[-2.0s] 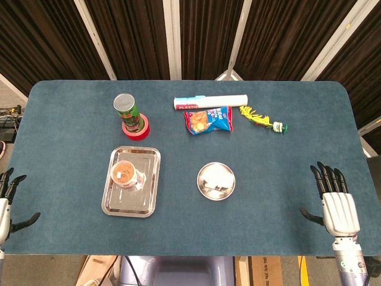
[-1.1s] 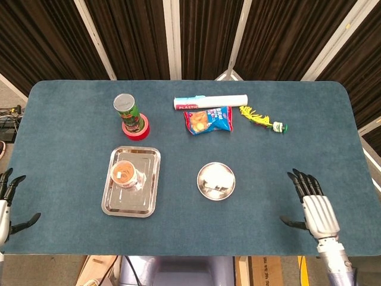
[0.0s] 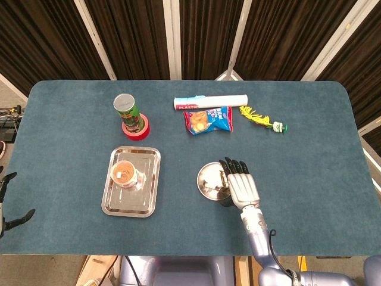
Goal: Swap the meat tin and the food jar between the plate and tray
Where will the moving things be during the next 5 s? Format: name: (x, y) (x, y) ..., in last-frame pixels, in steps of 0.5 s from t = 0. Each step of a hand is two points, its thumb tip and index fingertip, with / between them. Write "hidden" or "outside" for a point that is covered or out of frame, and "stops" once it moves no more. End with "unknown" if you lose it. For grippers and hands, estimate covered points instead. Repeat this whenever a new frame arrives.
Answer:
rectangular meat tin with gold lid: (218, 181) (218, 181) (216, 176) (206, 172) (179, 162) (171, 165) stops
left robot hand: (34, 210)/(16, 173) (34, 209)/(16, 173) (32, 209)/(14, 175) (30, 209)/(12, 176) (21, 207)/(2, 176) (14, 206)/(0, 178) (15, 205)/(0, 177) (43, 206)/(30, 168) (89, 195)/(90, 152) (120, 190)/(125, 154) (127, 185)/(133, 157)
right robot hand: (219, 201)/(220, 160) (215, 193)/(215, 165) (211, 185)/(214, 162) (202, 180)/(204, 157) (173, 168)/(177, 146) (164, 171)/(166, 149) (172, 181)/(161, 140) (229, 188)/(227, 146) (285, 219)/(291, 176) (287, 217)/(295, 174) (288, 214)/(299, 172)

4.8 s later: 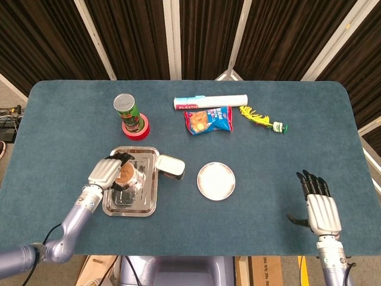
rectangular meat tin with gold lid: (170, 167) (170, 167) (170, 167) (170, 167) (170, 167) (170, 167) (170, 167) (170, 167) (169, 166) (160, 161) (127, 169)
clear jar of brown food: (124, 175) (124, 171) (153, 193) (169, 198) (179, 200) stops
left robot hand: (127, 188)/(133, 157) (128, 181)/(132, 157) (152, 207)/(165, 181) (166, 216)/(182, 188) (176, 221)/(192, 191) (174, 199)/(187, 167) (170, 182)/(181, 148) (169, 179)/(181, 153) (169, 176)/(180, 155) (159, 172)/(169, 149) (127, 181)/(136, 157)
right robot hand: (288, 215)/(297, 173) (289, 213)/(302, 170) (292, 211)/(307, 169) (294, 210)/(310, 169) (295, 210)/(312, 169) (296, 209)/(313, 168) (297, 209)/(315, 168) (298, 208)/(316, 168) (298, 207)/(317, 167) (298, 207)/(318, 167) (295, 207)/(313, 168)

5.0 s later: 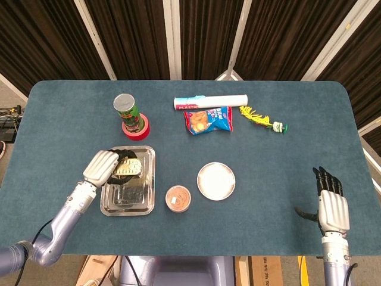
clear jar of brown food: (178, 198) (178, 198) (178, 198) (178, 198) (178, 198) (178, 198) (178, 199) (179, 200) (190, 193) (210, 181) (215, 178)
left robot hand: (127, 181)/(136, 157) (128, 187)/(138, 164) (130, 188)/(138, 157) (93, 188)/(93, 152) (66, 196)/(61, 161) (45, 202)/(35, 167) (43, 199)/(32, 164) (41, 196)/(27, 162) stops
right robot hand: (295, 207)/(313, 168) (296, 207)/(315, 168) (296, 210)/(314, 169) (273, 213)/(280, 170) (227, 220)/(221, 177) (190, 224)/(173, 182) (186, 217)/(172, 178) (183, 216)/(172, 186) (192, 208)/(183, 179) (211, 195)/(204, 166) (217, 191)/(210, 154)

